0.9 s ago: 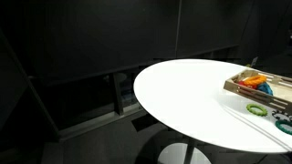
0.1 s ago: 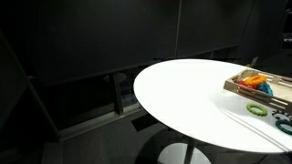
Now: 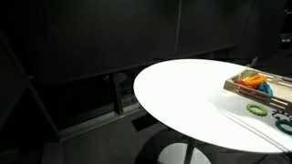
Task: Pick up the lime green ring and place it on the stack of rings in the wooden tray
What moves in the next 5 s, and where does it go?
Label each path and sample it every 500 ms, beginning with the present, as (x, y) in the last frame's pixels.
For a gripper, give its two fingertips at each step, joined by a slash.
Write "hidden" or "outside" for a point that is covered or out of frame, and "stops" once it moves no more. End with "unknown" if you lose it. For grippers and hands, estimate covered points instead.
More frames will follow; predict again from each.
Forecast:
gripper: outside/(285, 50) (274, 60)/(264, 64) (266, 81)/(255, 85) (263, 91)/(252, 96) (263, 92)/(252, 98) (255, 100)/(245, 106) (255, 106)/(245, 113) (254, 108)/(246, 113) (254, 108)/(246, 113) (257, 107)/(249, 113) (260, 109)/(252, 116)

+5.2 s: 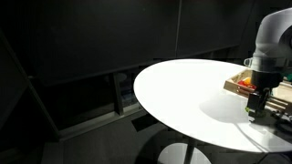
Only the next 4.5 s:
lime green ring: (255, 111) (255, 111) (256, 112) (256, 112) (257, 111) (255, 101) (253, 87) (253, 85) (253, 83) (253, 82)
gripper: (260, 110)/(252, 117) (260, 110)/(252, 117) (260, 111)/(253, 118) (258, 115)/(254, 118) (256, 115)/(254, 116) (252, 103)/(251, 104) (256, 85)/(254, 86) (267, 74)/(265, 74) (277, 72)/(269, 72) outside/(286, 72)

